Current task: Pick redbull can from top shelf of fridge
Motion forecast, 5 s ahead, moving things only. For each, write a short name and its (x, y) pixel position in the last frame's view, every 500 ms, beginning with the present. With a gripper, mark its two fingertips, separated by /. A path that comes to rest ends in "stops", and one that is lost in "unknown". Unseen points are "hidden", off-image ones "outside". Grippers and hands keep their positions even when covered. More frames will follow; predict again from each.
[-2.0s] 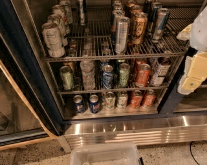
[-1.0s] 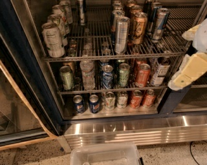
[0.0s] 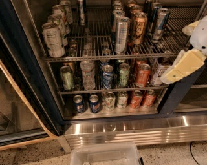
robot gripper with yellow fingers: (162, 80)/(183, 31) (152, 76)/(184, 31) (151, 72)/(186, 28) (149, 68)/(188, 28) (145, 60)/(191, 31) (141, 55)/(190, 31) (140, 53)/(189, 31) (137, 55)/(186, 32) (134, 54)/(185, 33) (129, 48)/(179, 30) (128, 46)/(177, 29)

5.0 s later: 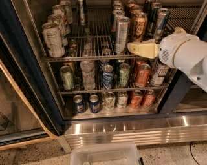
robot gripper with yellow fingers: (128, 46)/(177, 29) (133, 41)/(175, 30) (137, 36)/(173, 31) (136, 36)/(172, 32) (139, 36)/(170, 33) (140, 36)/(169, 32) (138, 34)/(166, 30) (138, 31)/(163, 28) (140, 29)/(161, 26) (142, 28)/(163, 27) (143, 29)/(163, 27)

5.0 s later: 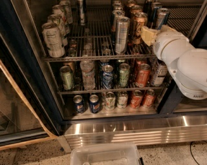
robot gripper with yellow fingers: (143, 29)/(163, 27) (141, 31)/(160, 30) (141, 32)/(160, 31) (144, 31)/(161, 30) (146, 29)/(163, 29) (147, 29)/(165, 28) (146, 29)/(166, 29) (148, 28)/(165, 28) (148, 27)/(165, 27) stops

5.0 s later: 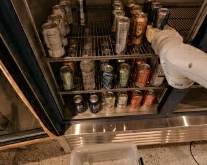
robot gripper with yellow fingers: (149, 27)/(167, 27) (149, 25)/(167, 25) (150, 24)/(167, 24) (152, 24)/(170, 25) (152, 24)/(170, 24) (149, 24)/(173, 24) (150, 23)/(172, 23) (151, 23)/(172, 23) (153, 22)/(171, 22) (154, 22)/(170, 23) (154, 22)/(170, 23)

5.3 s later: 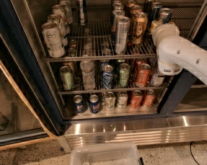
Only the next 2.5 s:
blue and silver Red Bull can: (162, 24) (164, 24) (167, 23) (168, 23) (169, 24) (172, 28)
robot gripper with yellow fingers: (155, 22)/(170, 23) (156, 22)/(172, 23) (158, 20)/(175, 21) (159, 20)/(177, 22) (160, 21)/(179, 23) (162, 25)/(182, 26)

